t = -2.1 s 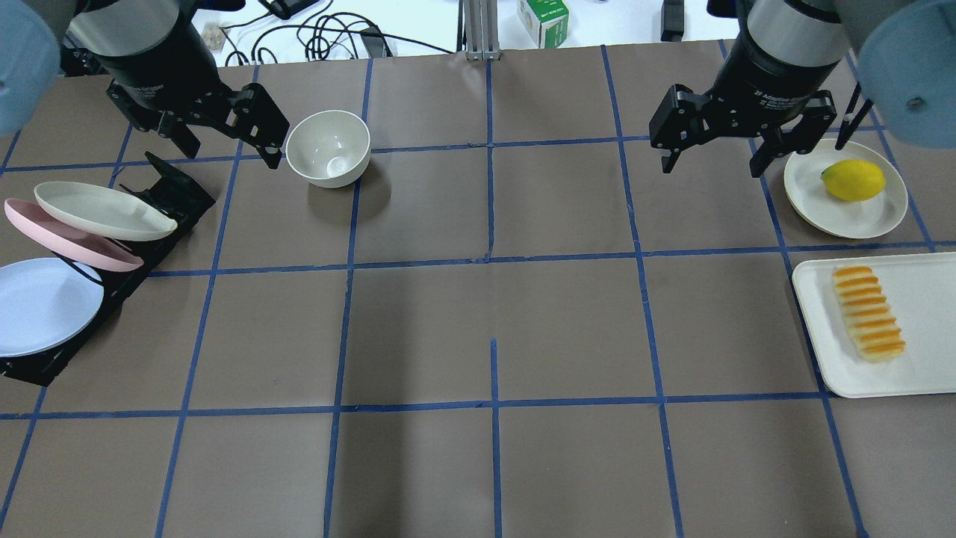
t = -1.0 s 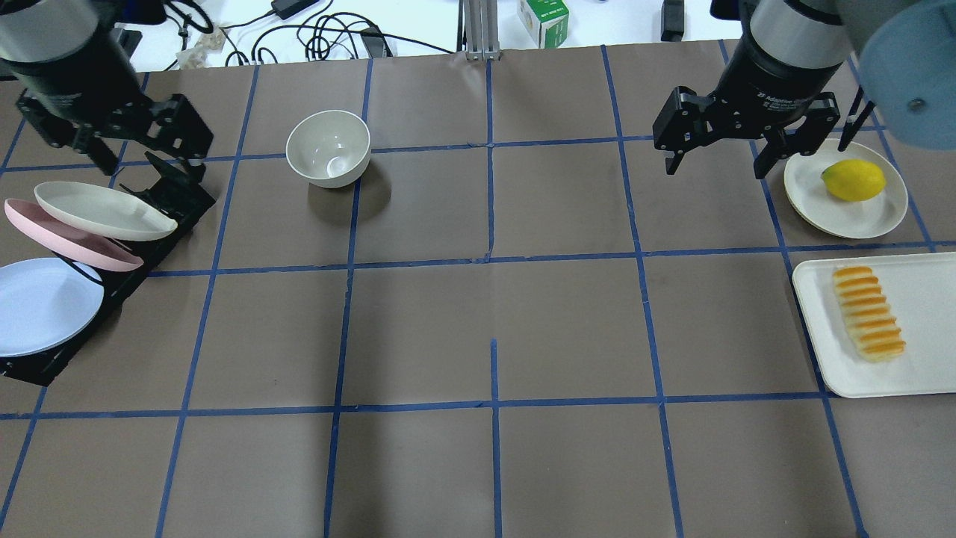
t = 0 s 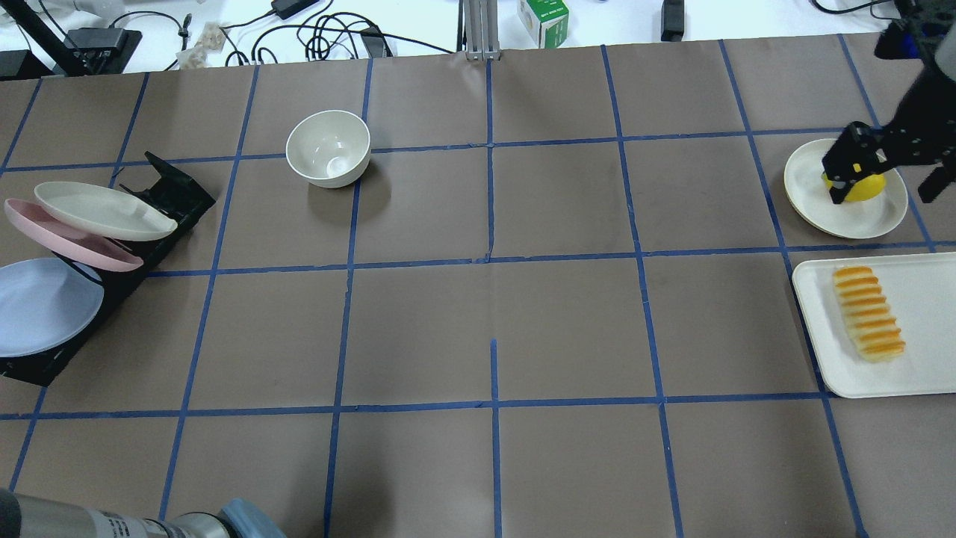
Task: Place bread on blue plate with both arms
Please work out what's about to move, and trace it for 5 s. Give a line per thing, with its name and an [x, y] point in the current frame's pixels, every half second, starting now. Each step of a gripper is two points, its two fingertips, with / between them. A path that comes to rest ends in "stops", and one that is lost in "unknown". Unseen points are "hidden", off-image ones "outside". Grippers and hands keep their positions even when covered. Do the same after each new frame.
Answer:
blue plate: [37, 306] [37, 306] [37, 306] [38, 308] [38, 312] [19, 308] [0, 309] [13, 312] [177, 267] [354, 250] [449, 261]
ridged golden bread: [869, 312] [869, 312] [869, 312] [869, 312] [870, 313] [871, 315] [885, 284] [862, 225] [804, 202] [761, 200] [726, 202]
robot's left gripper: outside outside outside/[0, 314] outside outside outside outside outside [98, 255]/[98, 255] [302, 240]/[302, 240] [397, 252]/[397, 252]
robot's right gripper: [836, 198]/[918, 198] [880, 249]/[952, 245] [866, 288]/[932, 286] [849, 303]/[910, 303] [842, 308]/[901, 308] [853, 314]/[881, 315] [883, 284]/[893, 284] [857, 226]/[866, 227] [798, 202]/[806, 202] [752, 199]/[760, 200] [721, 202]/[729, 203]

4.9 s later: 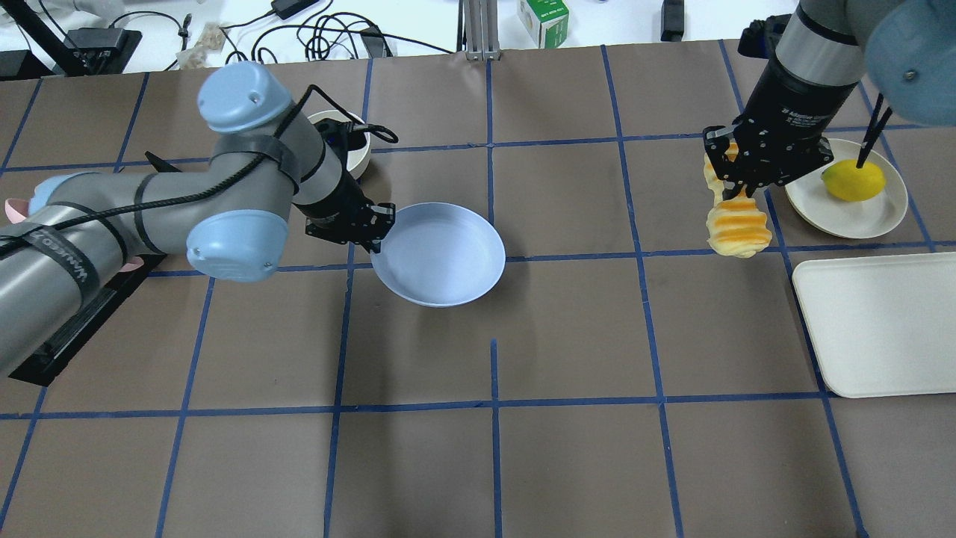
blue plate: [438, 254] [477, 278] [478, 287] stops
ridged golden bread: [733, 202] [708, 202] [654, 207] [572, 222] [505, 260] [482, 288] [487, 290] stops
robot's left gripper: [376, 247]/[376, 247] [427, 261]/[427, 261] [380, 210]/[424, 203] [293, 184]/[359, 182] [231, 199]/[307, 201] [229, 189]/[305, 192] [228, 185]/[305, 189] stops
robot's right gripper: [727, 201]/[736, 202] [702, 201]/[710, 202] [651, 202]/[659, 202] [569, 213]/[576, 213] [495, 250]/[501, 251] [475, 280]/[482, 280] [475, 291]/[484, 291] [453, 283]/[499, 285] [450, 262]/[506, 267] [530, 203]/[593, 213] [652, 169]/[728, 178]

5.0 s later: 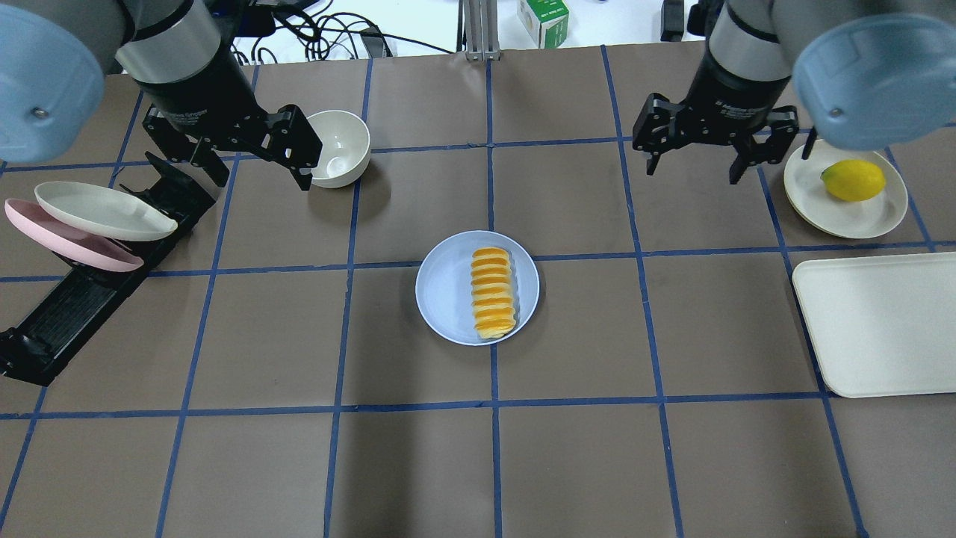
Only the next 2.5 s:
robot's right gripper: [650, 169]/[726, 179] [674, 158]/[758, 169] [670, 164]/[755, 175] stops

